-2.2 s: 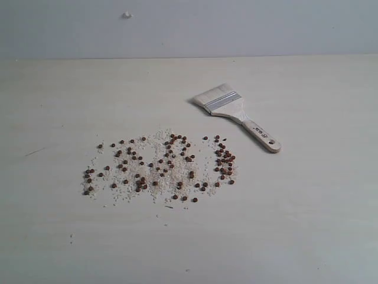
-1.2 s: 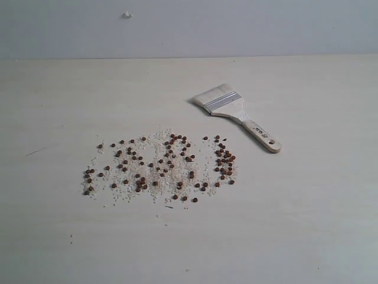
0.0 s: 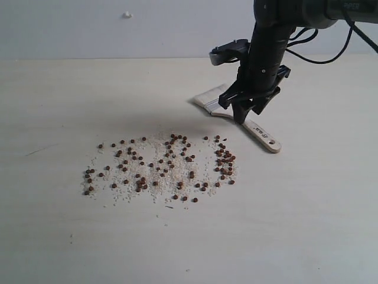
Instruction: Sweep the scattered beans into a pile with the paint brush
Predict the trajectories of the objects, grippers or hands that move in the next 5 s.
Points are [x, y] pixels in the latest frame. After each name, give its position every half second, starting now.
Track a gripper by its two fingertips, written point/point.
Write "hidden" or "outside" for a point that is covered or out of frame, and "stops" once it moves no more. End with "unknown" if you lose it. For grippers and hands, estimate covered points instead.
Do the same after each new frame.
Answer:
wooden paint brush: [234, 114] [234, 114] [234, 113] [234, 113] [234, 113] [234, 113] [234, 112] [233, 106] [233, 87] [251, 132] [263, 156]
robot's right gripper: [238, 121]/[256, 111] [232, 126]/[249, 116] [238, 125]/[255, 115] [246, 131]/[264, 121] [242, 132]/[260, 124] [244, 133]/[262, 124] [247, 135]/[259, 130] [244, 129]/[256, 124] [250, 107]/[262, 102] [273, 125]/[287, 119] [282, 131]/[296, 124]

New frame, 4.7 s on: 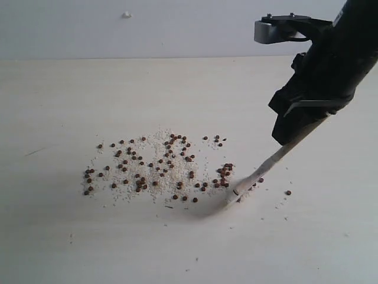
wooden paint brush: [262, 169] [263, 148] [235, 97] [236, 97] [236, 97] [239, 102] [196, 89] [120, 44] [123, 50] [135, 50] [142, 46]
robot's left gripper: outside outside [103, 66]/[131, 114] [207, 91]/[221, 139] [223, 97]/[234, 126] [226, 111]/[229, 120] [183, 95]/[187, 102] [127, 56]/[130, 63] [135, 62]/[136, 69] [149, 62]/[151, 70] [152, 58]/[154, 66]
robot's right gripper: [278, 138]/[291, 131] [275, 120]/[289, 113] [249, 68]/[264, 65] [251, 69]/[266, 65] [251, 69]/[265, 65] [249, 59]/[260, 55] outside [198, 43]/[223, 5] [142, 18]/outside [112, 19]/outside [108, 10]/outside

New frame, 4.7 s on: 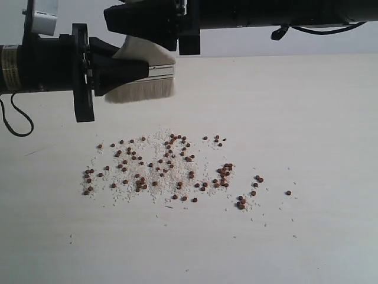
wooden paint brush: [139, 49] [144, 45] [149, 40] [149, 40] [149, 40] [178, 32] [243, 9] [260, 5] [266, 5] [288, 4] [377, 0]
robot's left gripper: [151, 61]/[152, 68] [159, 56]/[161, 64] [160, 51]/[162, 59] [159, 45]/[161, 52] [158, 39]/[163, 54] [149, 16]/[165, 48] [125, 25]/[125, 25] outside outside stops
robot's right gripper: [105, 19]/outside [108, 10]/outside [107, 5]/outside outside outside outside outside outside outside outside outside

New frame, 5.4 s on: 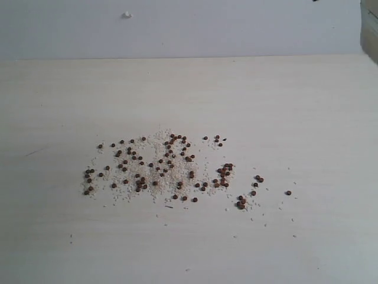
wooden paint brush: [377, 9] [337, 124] [291, 158] [237, 137] [226, 99] [240, 85] [216, 112] [200, 118] [252, 150] [283, 186] [224, 172]
brown beans and white grains: [168, 170] [168, 170] [167, 170] [161, 169] [159, 169] [159, 169] [159, 169] [158, 169] [158, 169] [158, 169] [154, 169]
robot's right gripper: outside [330, 97]/[339, 95] [278, 123]/[284, 122] [225, 101]/[231, 100] [206, 66]/[212, 65] [231, 47]/[237, 44] [196, 75]/[201, 72] [171, 80]/[177, 78] [267, 51]/[274, 50] [282, 153]/[289, 152] [209, 134]/[216, 133]

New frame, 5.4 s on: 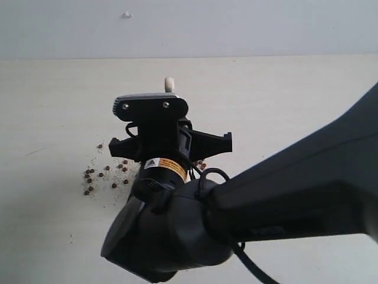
wooden paint brush: [171, 155] [171, 121] [209, 133] [192, 124] [165, 119] [100, 128] [107, 132] [130, 134] [146, 133] [148, 129] [150, 125]
brown beans and white grains: [151, 169] [151, 169] [151, 169] [149, 169] [148, 169] [148, 169] [153, 169] [159, 169] [165, 169] [168, 169] [172, 169]
robot's right gripper: [174, 116]/[181, 115] [167, 83]/[174, 81] [208, 92]/[214, 90] [172, 93]/[178, 92] [174, 67]/[180, 66] [93, 67]/[100, 68] [77, 110]/[84, 111] [117, 103]/[123, 104] [161, 95]/[167, 95] [97, 73]/[103, 75] [129, 91]/[135, 92]

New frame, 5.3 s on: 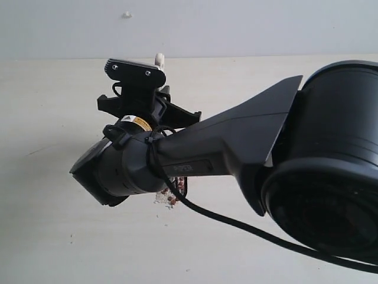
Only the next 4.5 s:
wooden paint brush: [151, 123] [132, 95] [112, 66] [141, 88] [141, 89] [148, 101] [156, 114] [154, 110] stops
robot's right gripper: [162, 91]/[167, 92] [161, 62]/[167, 63] [69, 29]/[74, 23] [107, 87]/[107, 81] [104, 85]/[103, 79] [117, 101]/[116, 96] [125, 111]/[125, 107] [120, 103]/[120, 99] [120, 92]/[120, 88] [116, 89]/[117, 86]

